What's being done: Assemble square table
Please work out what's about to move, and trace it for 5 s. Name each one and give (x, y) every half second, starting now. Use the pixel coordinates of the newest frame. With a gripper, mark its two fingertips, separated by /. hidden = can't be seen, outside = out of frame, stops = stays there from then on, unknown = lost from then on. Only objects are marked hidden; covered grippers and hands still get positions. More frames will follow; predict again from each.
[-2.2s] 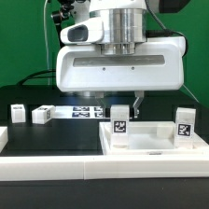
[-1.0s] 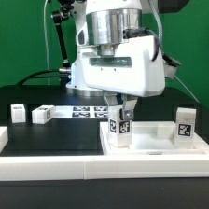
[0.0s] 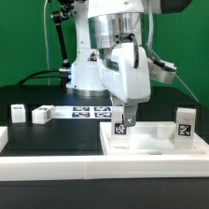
gripper: (120, 116)/(128, 124) (113, 118)/(136, 125) (107, 119)/(141, 123) (105, 120)/(143, 122) (109, 121)/(137, 121) (114, 121)/(131, 122) (114, 122)/(128, 123) (117, 121)/(125, 124) (121, 121)/(123, 124) (120, 118)/(130, 125) (115, 118)/(138, 123)

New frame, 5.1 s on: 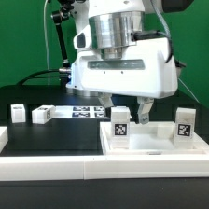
gripper: (113, 118)/(140, 123) (106, 118)/(142, 121) (102, 120)/(142, 119) (100, 121)/(137, 119) (110, 120)/(128, 120) (110, 120)/(126, 121) (114, 119)/(125, 121) (119, 119)/(124, 122) (119, 119)/(123, 122) (112, 118)/(131, 125) (106, 119)/(136, 123)

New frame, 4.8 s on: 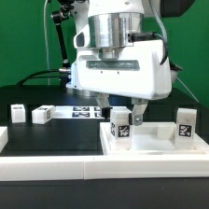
gripper: (108, 118)/(134, 124) (104, 118)/(139, 122) (101, 119)/(140, 120) (102, 120)/(139, 119) (112, 120)/(129, 119) (112, 119)/(130, 120) (116, 118)/(128, 121) (121, 117)/(126, 120) (121, 118)/(124, 121) (114, 117)/(130, 123) (109, 118)/(139, 121)

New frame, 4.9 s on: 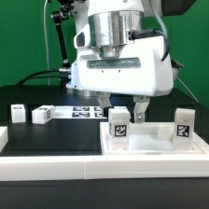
white square tabletop: (145, 143) (145, 143) (145, 143) (145, 143) (144, 143) (141, 143) stops
white table leg with tags: (119, 130) (119, 130) (119, 130) (117, 130) (114, 129) (108, 128) stops
white table leg with tags: (184, 130) (184, 130) (184, 130) (183, 130) (180, 130) (175, 130) stops
gripper: (110, 118)/(137, 122) (104, 119)/(140, 121) (100, 120)/(139, 120) (101, 121)/(131, 120) (107, 120)/(124, 120) (103, 118)/(118, 120) (97, 117)/(120, 120) (100, 102)/(125, 105) (99, 103)/(125, 105) (107, 105)/(124, 107) (113, 109)/(124, 113)

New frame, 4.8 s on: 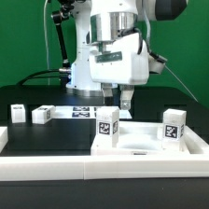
white square tabletop: (140, 143) (140, 143) (140, 143) (140, 143) (140, 143) (141, 142) (143, 139) (136, 137) (133, 136) (128, 135) (129, 133)
white table leg with tags: (107, 127) (107, 127) (107, 127) (107, 127) (107, 127) (110, 127) (118, 124) (116, 124) (121, 124) (127, 124) (140, 123)
white table leg with tags: (174, 130) (174, 130) (174, 130) (174, 130) (174, 130) (176, 129) (181, 124) (177, 123) (177, 121) (171, 119) (166, 115)
gripper: (110, 106)/(124, 109) (114, 113)/(125, 117) (116, 115)/(120, 118) (125, 117)/(130, 121) (125, 126)/(130, 132) (125, 129)/(128, 133) (123, 131)/(123, 131) (111, 130)/(111, 130) (106, 130)/(107, 130) (92, 129)/(94, 130) (86, 129)/(88, 130)

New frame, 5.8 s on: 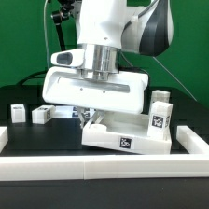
white square tabletop: (129, 130) (127, 127) (122, 125) (118, 124) (111, 124) (113, 127) (117, 129) (138, 135) (144, 141) (146, 144) (146, 144)
white table leg with tags: (160, 121) (165, 117) (163, 112) (160, 110) (150, 107) (142, 106) (136, 106) (157, 109) (165, 113) (168, 115) (168, 115)
white table leg with tags: (159, 108) (148, 105) (130, 103) (120, 103) (104, 103) (92, 104) (83, 107) (104, 110) (111, 113) (113, 114) (113, 114)
gripper: (88, 130)/(91, 131) (91, 131)/(94, 131) (91, 131)/(94, 131) (103, 134)/(105, 134) (105, 133)/(106, 133) (132, 137)/(132, 137) (138, 138)/(137, 137) (160, 148)/(159, 147) (169, 148)/(168, 147) (167, 141)/(159, 136) (131, 96)/(129, 97)

